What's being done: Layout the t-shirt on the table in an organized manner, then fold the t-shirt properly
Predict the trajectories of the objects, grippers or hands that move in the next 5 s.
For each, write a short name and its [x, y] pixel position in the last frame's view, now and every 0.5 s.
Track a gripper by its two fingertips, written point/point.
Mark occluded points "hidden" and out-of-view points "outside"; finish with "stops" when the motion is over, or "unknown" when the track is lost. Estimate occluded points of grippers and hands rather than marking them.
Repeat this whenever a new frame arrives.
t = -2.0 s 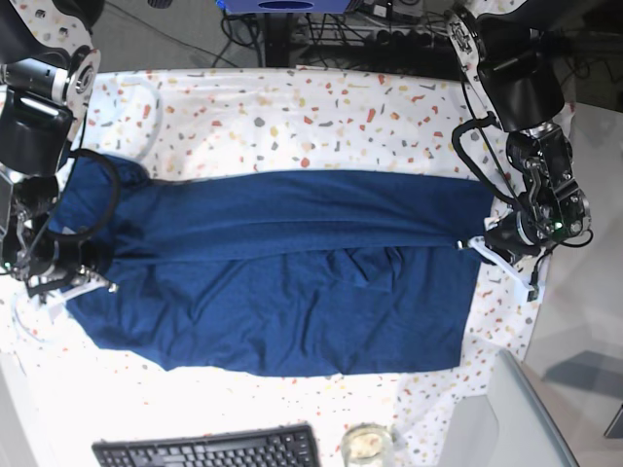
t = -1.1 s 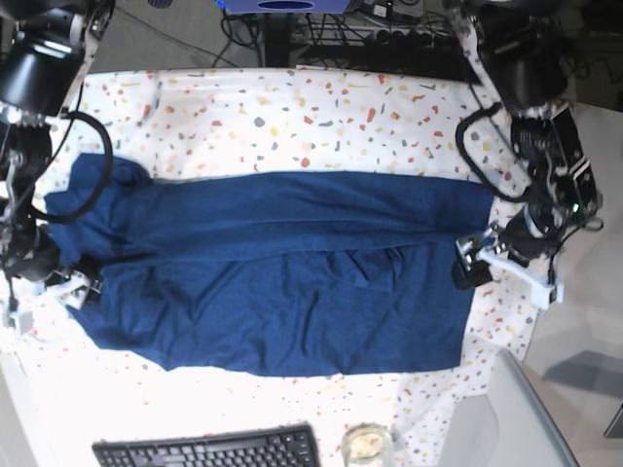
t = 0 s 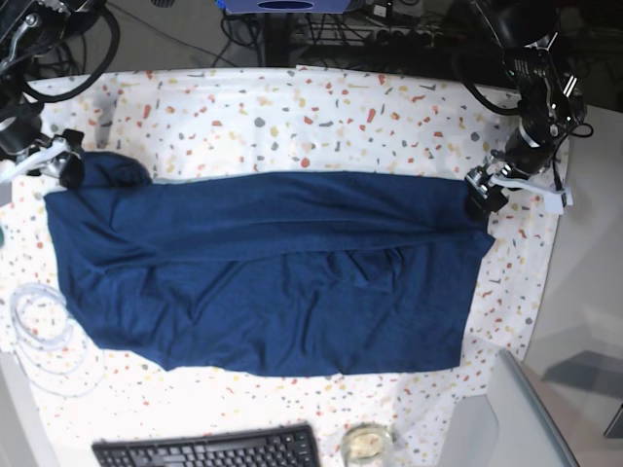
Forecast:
navy blue t-shirt: [271, 270] [271, 270] [271, 270] [271, 270] [271, 270] [271, 270] [271, 271] [271, 270] [278, 249] [282, 224] [282, 213]
robot's left gripper: [502, 188]/[466, 214] [477, 198]/[462, 207] [456, 202]/[455, 203] [457, 202]/[456, 202] [458, 202]/[457, 202] [462, 203]/[461, 204] [474, 224]/[473, 224] [485, 226]/[483, 226] [496, 181]/[494, 182] [516, 168]/[515, 169] [522, 166]/[521, 166]
robot's right gripper: [70, 190]/[39, 178] [54, 190]/[32, 172] [67, 215]/[49, 195] [69, 222]/[53, 201] [61, 218]/[47, 194] [69, 229]/[60, 215] [46, 231]/[45, 230] [32, 234]/[31, 233] [37, 197]/[37, 196] [37, 169]/[36, 168] [26, 163]/[25, 162]

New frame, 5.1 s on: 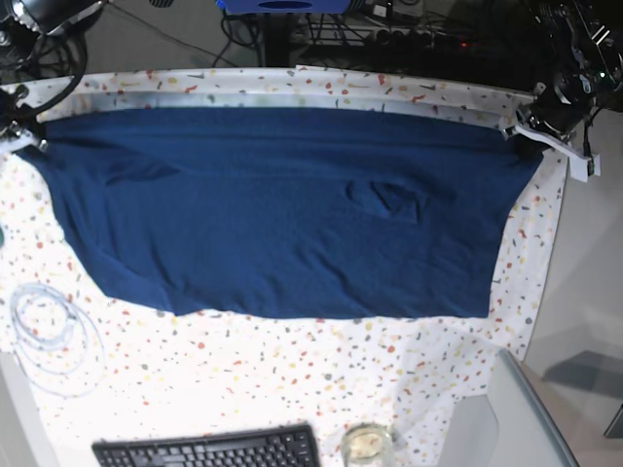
navy blue t-shirt: [282, 211] [285, 201] [284, 198] stops
robot's left gripper: [522, 156]/[520, 157] [515, 140]/[514, 141] [519, 127]/[508, 132] [591, 122]/[564, 141] [508, 152]/[508, 152] [508, 151]/[508, 151] [509, 151]/[509, 151] [509, 150]/[509, 150] [510, 148]/[510, 148] [511, 149]/[510, 149] [520, 158]/[520, 158]
robot's right gripper: [32, 151]/[31, 150] [54, 133]/[53, 132] [55, 128]/[52, 125] [32, 167]/[4, 146] [89, 304]/[58, 290] [103, 291]/[72, 281] [96, 285]/[75, 277] [86, 272]/[85, 271] [78, 277]/[78, 277] [95, 274]/[94, 274] [116, 285]/[90, 284]

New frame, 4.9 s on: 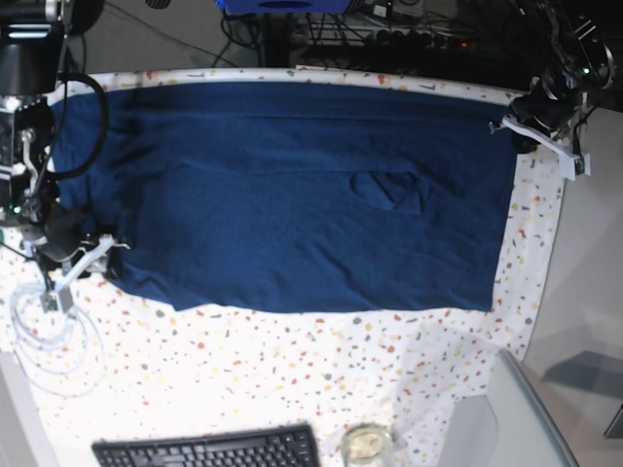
robot's left gripper: [517, 150]/[516, 151] [513, 174]/[513, 174] [518, 180]/[518, 180] [514, 175]/[514, 175] [537, 162]/[537, 162] [520, 166]/[520, 166] [517, 162]/[517, 162] [544, 144]/[544, 144] [576, 136]/[576, 136] [570, 133]/[570, 133] [570, 133]/[569, 133]
robot's right gripper: [114, 281]/[89, 279] [107, 276]/[106, 276] [83, 279]/[83, 279] [82, 279]/[82, 279] [83, 277]/[82, 277] [101, 297]/[101, 297] [105, 304]/[104, 304] [92, 328]/[91, 328] [107, 340]/[94, 333] [116, 327]/[95, 316] [116, 298]/[94, 289]

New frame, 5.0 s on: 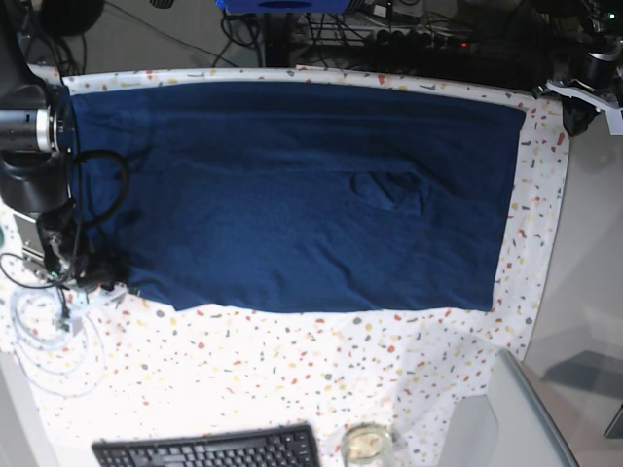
robot's right gripper: [116, 298]/[94, 289] [107, 291]/[107, 291] [121, 312]/[121, 312] [136, 314]/[98, 304] [129, 294]/[92, 282] [112, 286]/[111, 286] [128, 281]/[127, 281] [168, 219]/[167, 219] [171, 252]/[130, 248] [131, 276]/[97, 265] [160, 302]/[119, 299]

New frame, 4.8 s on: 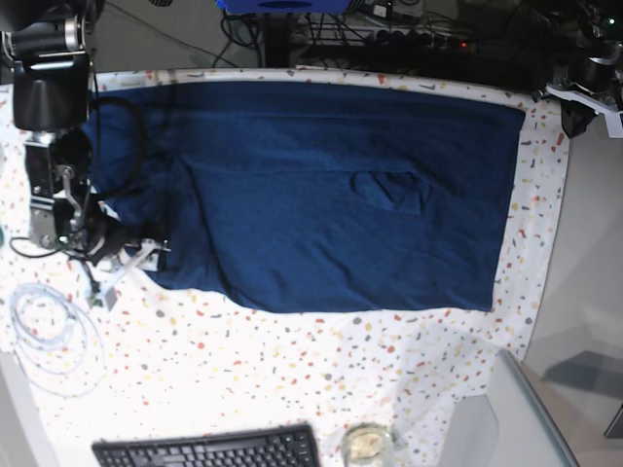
robot's left gripper: [567, 134]/[567, 134] [551, 147]/[551, 147] [549, 130]/[549, 130] [547, 120]/[547, 120] [547, 121]/[547, 121] [548, 122]/[548, 122] [549, 126]/[549, 126] [548, 126]/[548, 126] [548, 126]/[548, 126] [551, 131]/[551, 131] [550, 133]/[550, 133]
robot's right gripper: [157, 264]/[121, 258] [129, 282]/[90, 280] [138, 267]/[102, 260] [136, 260]/[101, 253] [136, 253]/[110, 247] [111, 270]/[109, 269] [110, 309]/[108, 308] [106, 351]/[104, 350] [107, 336]/[76, 329] [90, 270]/[61, 258] [104, 246]/[59, 226]

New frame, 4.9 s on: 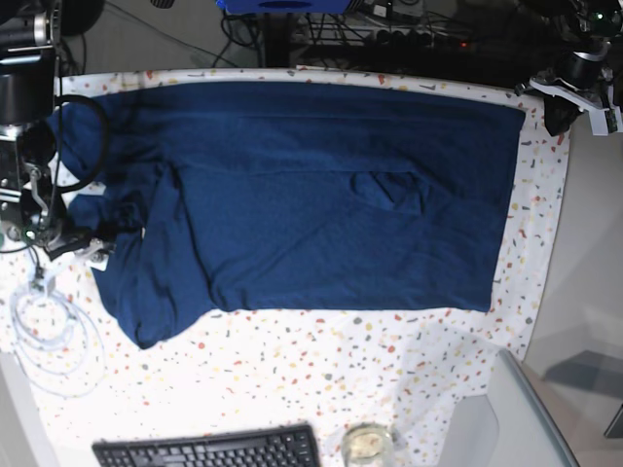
robot's left gripper: [550, 132]/[550, 132] [551, 137]/[551, 137] [551, 134]/[551, 134] [552, 134]/[552, 134] [549, 133]/[549, 133] [505, 147]/[505, 147] [483, 154]/[482, 154] [478, 144]/[477, 144] [485, 152]/[485, 152] [474, 157]/[474, 157] [474, 158]/[474, 158]
robot's right gripper: [98, 256]/[52, 237] [87, 246]/[68, 236] [64, 319]/[62, 318] [70, 442]/[61, 437] [102, 391]/[67, 379] [187, 270]/[138, 257] [164, 263]/[123, 249] [144, 267]/[143, 267] [154, 282]/[120, 270] [146, 264]/[129, 257] [135, 280]/[134, 280]

